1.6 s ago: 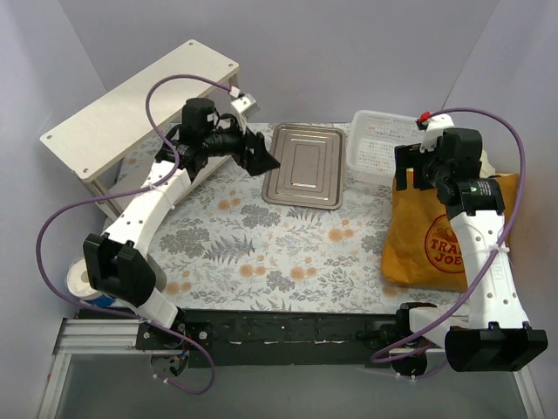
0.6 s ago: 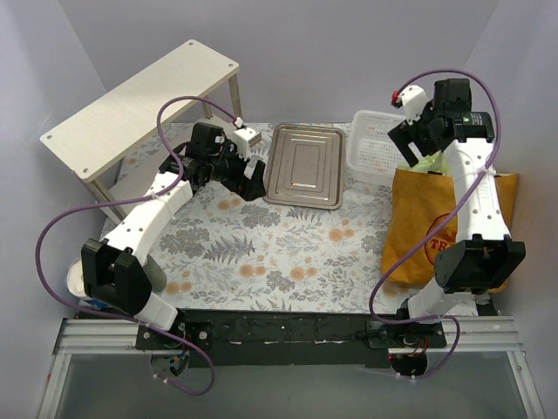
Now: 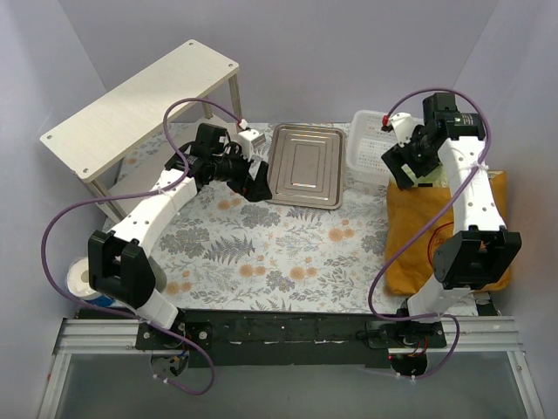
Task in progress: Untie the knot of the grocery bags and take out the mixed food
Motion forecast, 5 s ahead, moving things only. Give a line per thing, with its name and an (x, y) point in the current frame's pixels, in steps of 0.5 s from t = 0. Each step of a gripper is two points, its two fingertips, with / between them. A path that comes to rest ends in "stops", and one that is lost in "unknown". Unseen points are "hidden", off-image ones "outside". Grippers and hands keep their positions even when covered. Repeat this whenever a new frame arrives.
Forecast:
light green plastic bag: (443, 181) (439, 171) (435, 161) (395, 113) (301, 190) (314, 262) (319, 260) (312, 252) (294, 250) (286, 250) (287, 248)
robot's left gripper: (254, 182)/(273, 196) (257, 183)/(276, 196) (257, 185)/(276, 199) (243, 159)/(269, 172) (211, 167)/(243, 177) (241, 202)/(262, 222) (277, 246)/(283, 271) (282, 245)/(283, 247) (261, 224)/(270, 240) (263, 238)/(269, 253) (246, 242)/(249, 248)
robot's right gripper: (400, 187)/(422, 169) (408, 183)/(435, 166) (441, 153)/(441, 153) (416, 76)/(416, 76) (305, 180)/(305, 180) (313, 248)/(323, 223) (326, 220)/(344, 202) (330, 250)/(348, 239) (325, 219)/(341, 203) (296, 239)/(305, 220) (340, 204)/(346, 199)

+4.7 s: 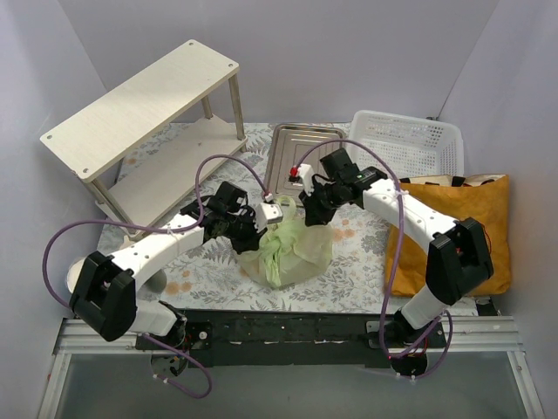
light green plastic bag: (286, 250) (288, 246) (289, 243) (290, 239) (290, 237) (292, 237) (302, 235) (308, 233) (312, 213) (306, 205) (299, 213)
robot's left gripper: (258, 247)/(258, 249) (248, 227)/(257, 244) (268, 215)/(278, 230) (269, 218)/(273, 223) (263, 194)/(282, 212) (292, 187)/(309, 198) (294, 214)/(304, 227) (307, 206)/(319, 215) (294, 189)/(295, 190) (234, 158)/(236, 160) (217, 199)/(237, 227)
robot's right gripper: (307, 223)/(307, 222) (320, 211)/(331, 195) (289, 213)/(294, 193) (289, 211)/(289, 208) (313, 204)/(313, 204) (325, 219)/(325, 219) (345, 210)/(345, 210) (349, 197)/(349, 197) (352, 180)/(352, 180) (350, 159)/(350, 159) (347, 178)/(358, 169)

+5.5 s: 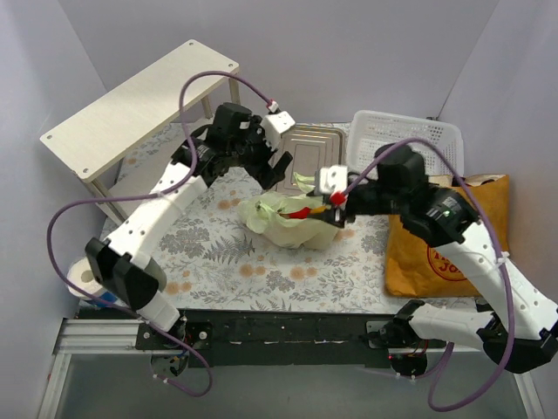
light green plastic bag: (296, 215) (295, 215) (297, 211) (293, 212) (287, 219) (285, 219) (284, 224) (280, 227) (280, 229) (281, 231) (281, 234)
red round fruit: (299, 216) (299, 216) (300, 212) hidden hidden (295, 228) (288, 221) (286, 219) (285, 221) (283, 223) (281, 225)
yellow round fruit: (318, 212) hidden (318, 209) hidden hidden hidden (302, 208) (299, 208) (298, 210) (298, 212) hidden
flat orange food piece: hidden hidden hidden hidden hidden hidden (300, 224) hidden (294, 233) (293, 235) (290, 240)
robot's left gripper: (266, 153)/(285, 177) (277, 188)/(290, 208) (286, 209)/(287, 210) (290, 176)/(291, 177) (286, 187)/(287, 188) (279, 179)/(280, 180) (274, 195)/(275, 196) (272, 203)/(273, 204) (267, 203)/(268, 204) (261, 201)/(271, 213) (261, 202)/(270, 212)
robot's right gripper: (305, 215)/(306, 196) (301, 247)/(299, 227) (308, 253)/(308, 253) (317, 263)/(315, 255) (300, 244)/(300, 236) (298, 234)/(298, 231) (323, 209)/(324, 204) (293, 235)/(293, 234) (314, 228)/(314, 228) (334, 215)/(334, 214) (287, 225)/(287, 225)

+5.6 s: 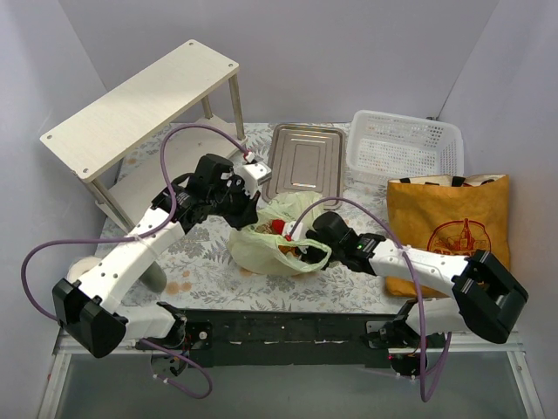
light green plastic bag: (280, 237) (277, 236) (275, 238) (273, 237) (271, 235) (270, 240) (273, 242) (272, 243) (268, 239) stops
red round fruit: (278, 229) (274, 227) (270, 227) (267, 225) (264, 222) (264, 222) (265, 229) (264, 226) (259, 222) (253, 219) (251, 216)
yellow round fruit: hidden hidden hidden hidden (276, 209) (276, 210) hidden hidden hidden hidden (262, 206)
flat orange food piece: (287, 246) hidden hidden hidden (287, 232) (285, 235) (283, 242) (285, 241) (284, 240) (282, 233) (282, 233)
small orange fruit: hidden hidden hidden hidden hidden hidden (300, 250) (301, 251) (298, 251) hidden (296, 239)
robot's left gripper: (257, 219)/(258, 220) (261, 222)/(262, 223) (262, 223)/(263, 224) (259, 226)/(260, 227) (258, 219)/(259, 221) (250, 217)/(251, 218) (244, 242)/(245, 243) (247, 236)/(248, 237) (239, 216)/(241, 217) stops
robot's right gripper: (303, 257)/(303, 257) (283, 233)/(290, 219) (271, 236)/(283, 218) (280, 225)/(281, 222) (302, 231)/(302, 231) (279, 218)/(280, 216) (310, 278)/(309, 275) (284, 225)/(284, 219) (263, 229)/(265, 218) (259, 227)/(267, 211) (265, 217)/(265, 217)

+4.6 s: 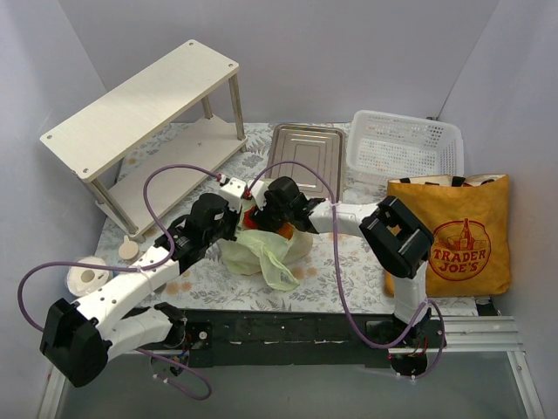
red round fruit: (252, 218) (251, 216) (252, 217) (253, 219) (255, 216) (264, 216) (279, 173) (344, 116) (373, 141) stops
yellow round fruit: hidden (262, 206) (261, 205) hidden hidden hidden (274, 208) stops
robot's left gripper: (238, 219)/(239, 219) (234, 217)/(244, 221) (221, 183)/(242, 193) (223, 205)/(225, 205) (234, 222)/(235, 223) (233, 221)/(234, 221) (236, 219)/(238, 219) (239, 220)/(241, 220) (232, 223)/(241, 226) (222, 219)/(237, 225) (225, 213)/(240, 219)
robot's right gripper: (259, 226)/(267, 211) (267, 218)/(267, 218) (262, 223)/(266, 213) (247, 221)/(256, 202) (242, 223)/(251, 203) (259, 226)/(263, 211) (260, 201)/(261, 182) (343, 106)/(358, 97) (364, 135)/(381, 130) (355, 121)/(379, 113) (277, 197)/(279, 176)

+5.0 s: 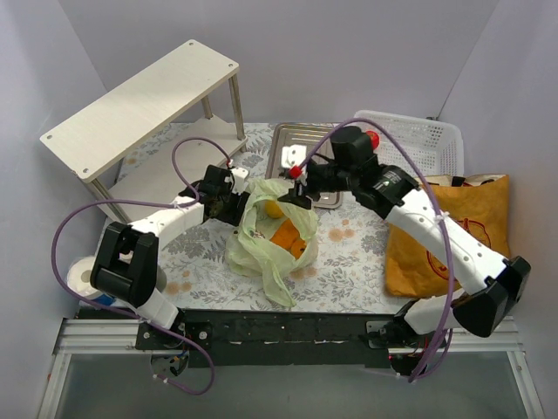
light green plastic bag: (272, 235) (273, 239) (275, 242) (275, 241) (276, 238) (277, 236) (276, 237) (275, 236) (275, 234) (277, 238) (282, 244)
yellow round fruit: (274, 208) hidden hidden hidden (270, 210) (269, 210) (273, 213) (271, 214) (270, 213) (278, 214) (291, 222)
flat orange food piece: (285, 235) (284, 238) (285, 238) (286, 235) (283, 226) (284, 222) (284, 229) (285, 230) (285, 228) (285, 234) (283, 243)
robot's left gripper: (225, 213)/(240, 219) (231, 220)/(249, 228) (231, 221)/(252, 229) (229, 229)/(250, 238) (225, 231)/(248, 238) (216, 233)/(239, 239) (213, 219)/(234, 220) (230, 210)/(249, 212) stops
robot's right gripper: (277, 198)/(279, 176) (261, 234)/(261, 233) (280, 220)/(281, 211) (275, 222)/(276, 202) (270, 212)/(273, 194) (274, 204)/(275, 201) (277, 210)/(278, 201) (272, 220)/(276, 202) (272, 218)/(274, 206) (285, 221)/(286, 207) (298, 230)/(297, 216)

